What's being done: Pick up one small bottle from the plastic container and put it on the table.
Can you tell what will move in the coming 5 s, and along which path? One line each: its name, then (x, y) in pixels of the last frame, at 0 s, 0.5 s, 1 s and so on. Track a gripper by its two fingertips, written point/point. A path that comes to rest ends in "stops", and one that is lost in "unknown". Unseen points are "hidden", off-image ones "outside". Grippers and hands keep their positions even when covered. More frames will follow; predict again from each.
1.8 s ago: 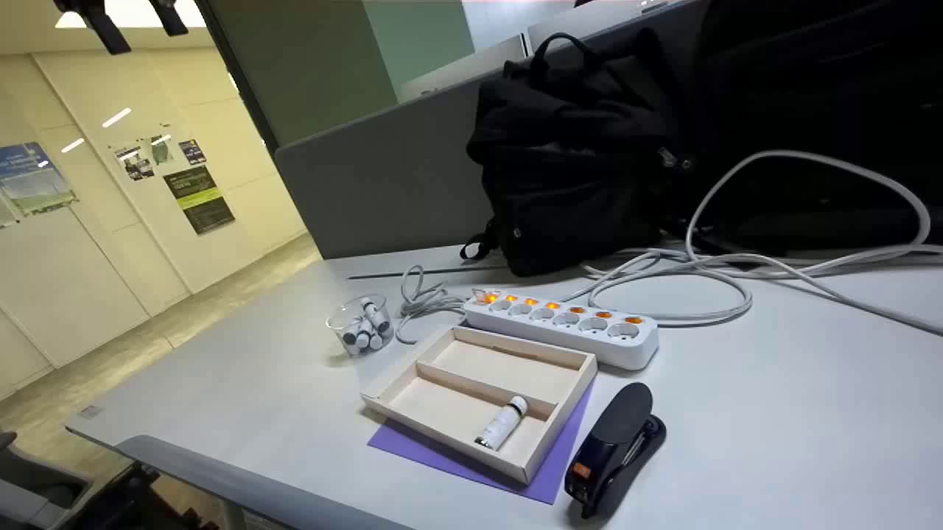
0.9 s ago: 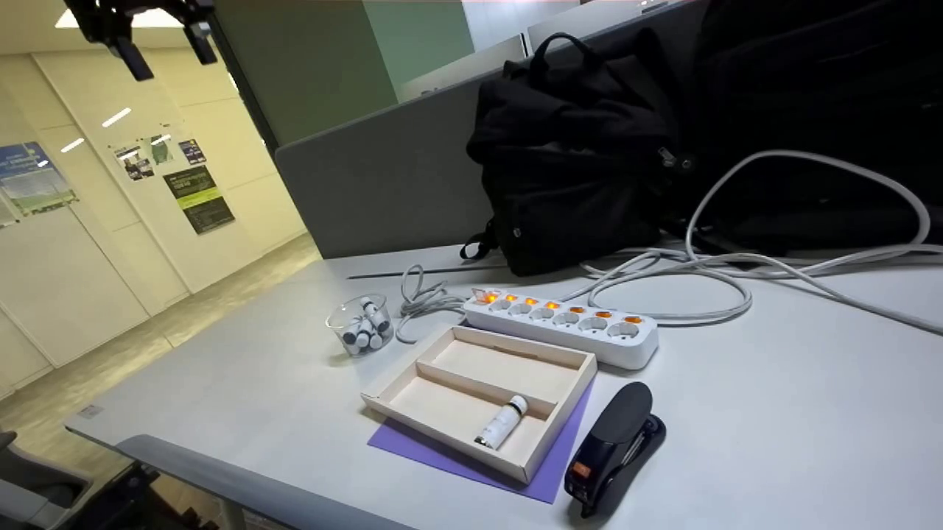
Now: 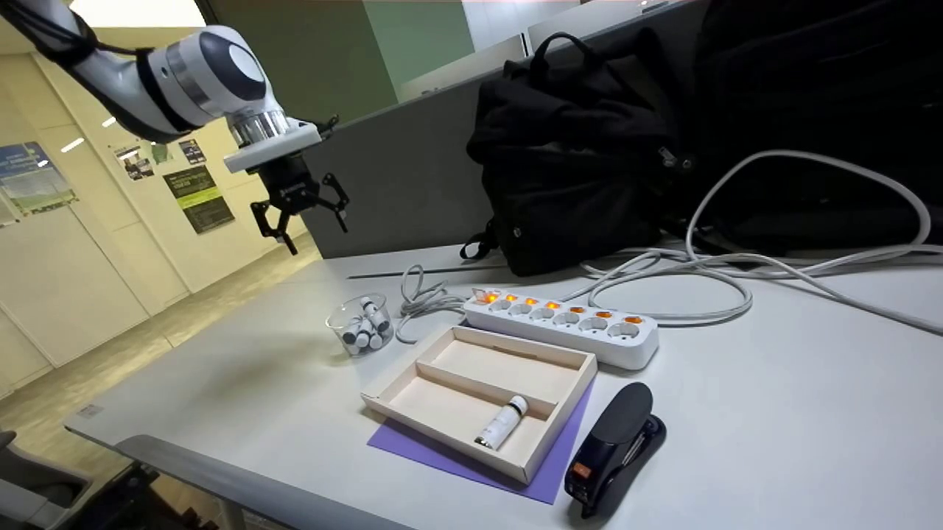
clear plastic container: (359, 325) (359, 325) (359, 325) (360, 325) (361, 324) (363, 322) (360, 323) (357, 324) (354, 327) (346, 331) (340, 333)
small white-capped bottle: (376, 317) (376, 317) (376, 317) (376, 317) (376, 318) (377, 319) (372, 321) (367, 322) (363, 325) (357, 328) (354, 330)
gripper: (344, 232)/(298, 252) (348, 240)/(303, 259) (366, 263)/(322, 283) (375, 284)/(348, 298) (374, 306)/(368, 309) (383, 303)/(360, 315) (379, 306)/(363, 314) (377, 309)/(365, 315) (381, 317)/(354, 329) (372, 327)/(364, 330) (356, 313)/(355, 313)

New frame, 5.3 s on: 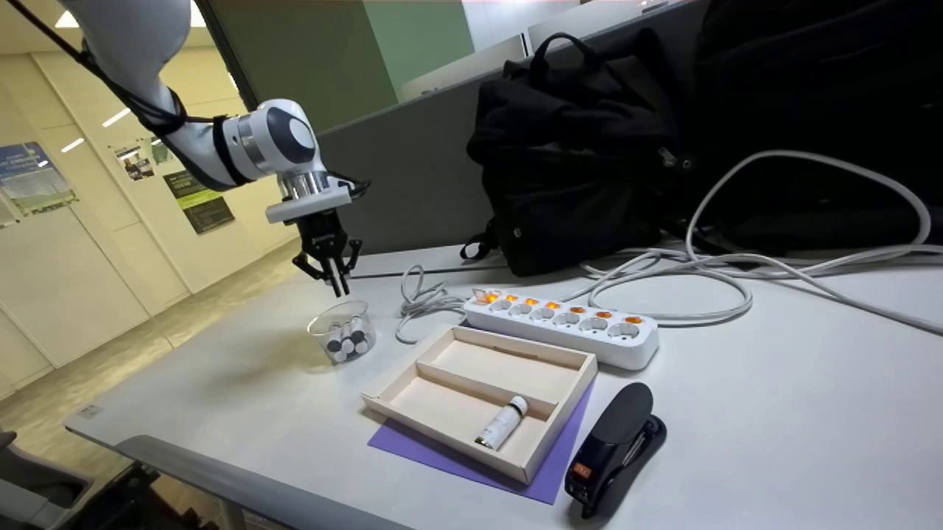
gripper: (347, 294)/(341, 296) (357, 300)/(326, 309) (372, 318)/(346, 324) (373, 310)/(334, 320) (361, 306)/(324, 317) (347, 314)/(332, 319) (364, 312)/(339, 321) (358, 324)/(352, 326) (370, 321)/(342, 332) stops

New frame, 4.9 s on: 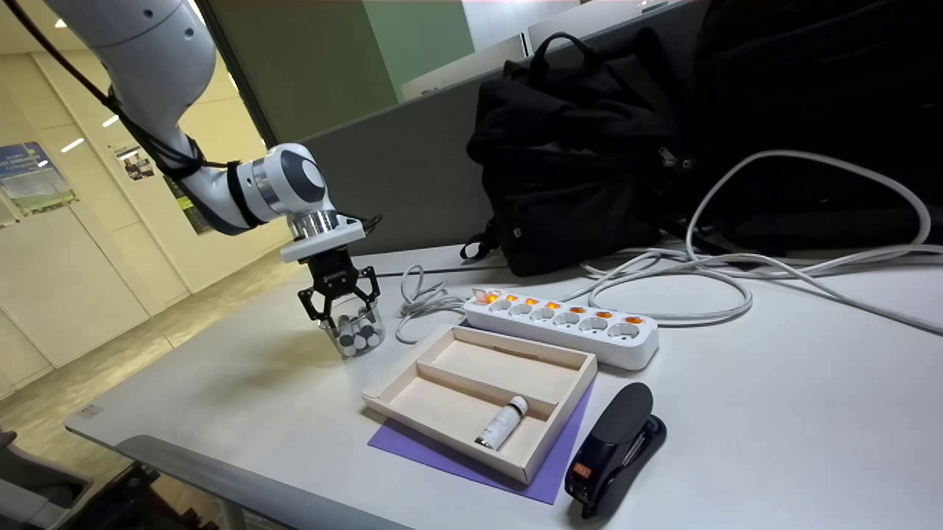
gripper: (372, 322)/(339, 336) (369, 318)/(341, 329) (361, 325)/(347, 330) (357, 317)/(343, 322) (335, 263)/(320, 268) (325, 253)/(308, 258) (359, 262)/(345, 267) (368, 284)/(356, 286) (356, 293)/(345, 290) (355, 296)/(338, 288) (347, 301)/(319, 286)

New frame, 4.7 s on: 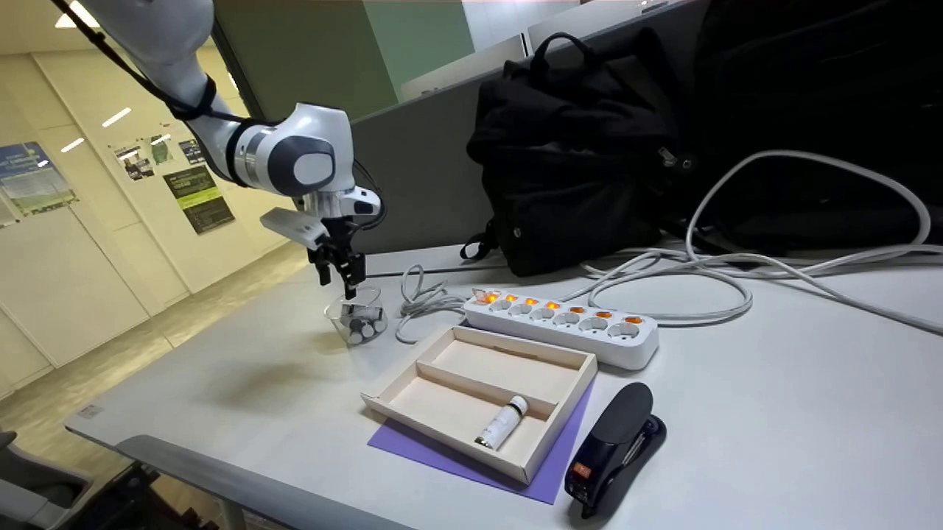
gripper: (351, 297)/(328, 285) (343, 304)/(314, 288) (344, 307)/(315, 292) (350, 306)/(328, 293) (351, 308)/(343, 303) (359, 310)/(340, 298) (363, 315)/(341, 300) (352, 313)/(342, 306) (373, 304)/(343, 299) (382, 291)/(342, 295) (372, 297)/(344, 300)

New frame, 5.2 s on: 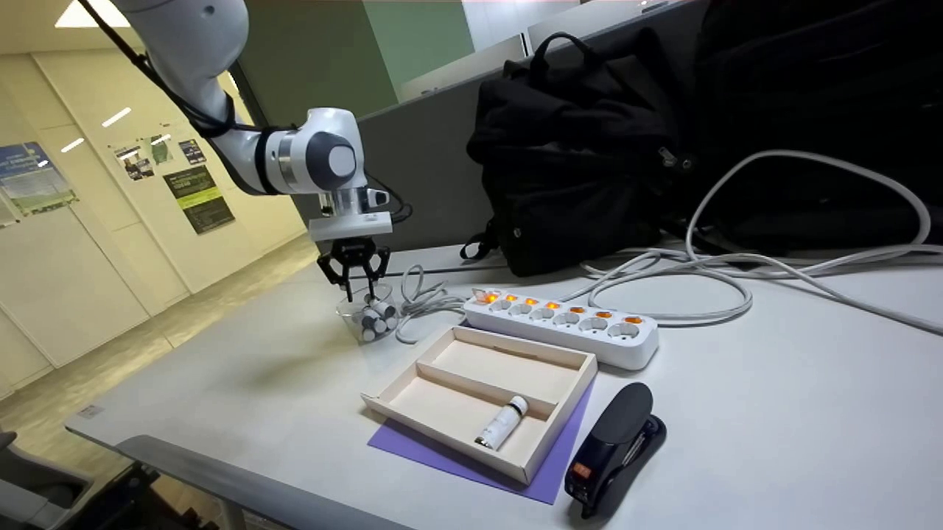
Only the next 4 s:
small white-capped bottle: (379, 306) (381, 305) (380, 306) (379, 307) (375, 308) (363, 307) (345, 310) (322, 321) (299, 331)
gripper: (372, 297)/(352, 300) (386, 291)/(349, 300) (388, 302)/(363, 309) (391, 307)/(369, 315) (383, 310)/(370, 314) (375, 310)/(362, 314) (353, 294)/(339, 296) (321, 283)/(306, 284) (298, 327)/(284, 328)

